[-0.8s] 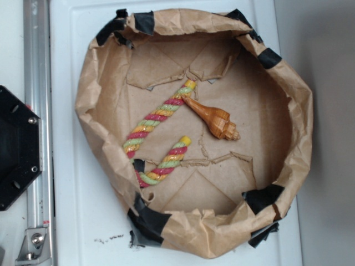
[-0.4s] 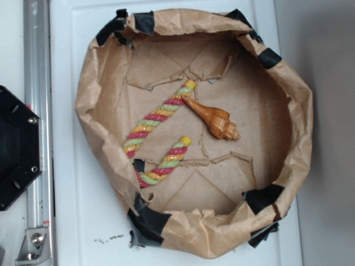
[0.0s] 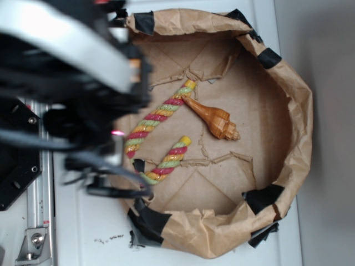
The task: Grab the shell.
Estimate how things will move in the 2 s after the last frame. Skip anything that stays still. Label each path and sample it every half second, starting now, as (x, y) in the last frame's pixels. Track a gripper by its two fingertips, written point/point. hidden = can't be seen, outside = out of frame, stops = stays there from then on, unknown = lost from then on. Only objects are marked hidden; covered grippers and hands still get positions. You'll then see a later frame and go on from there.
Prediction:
black robot gripper: (114, 151)/(126, 75) (190, 149)/(212, 88) (207, 143)/(228, 97) (212, 136)/(224, 105) (213, 141)/(217, 112)

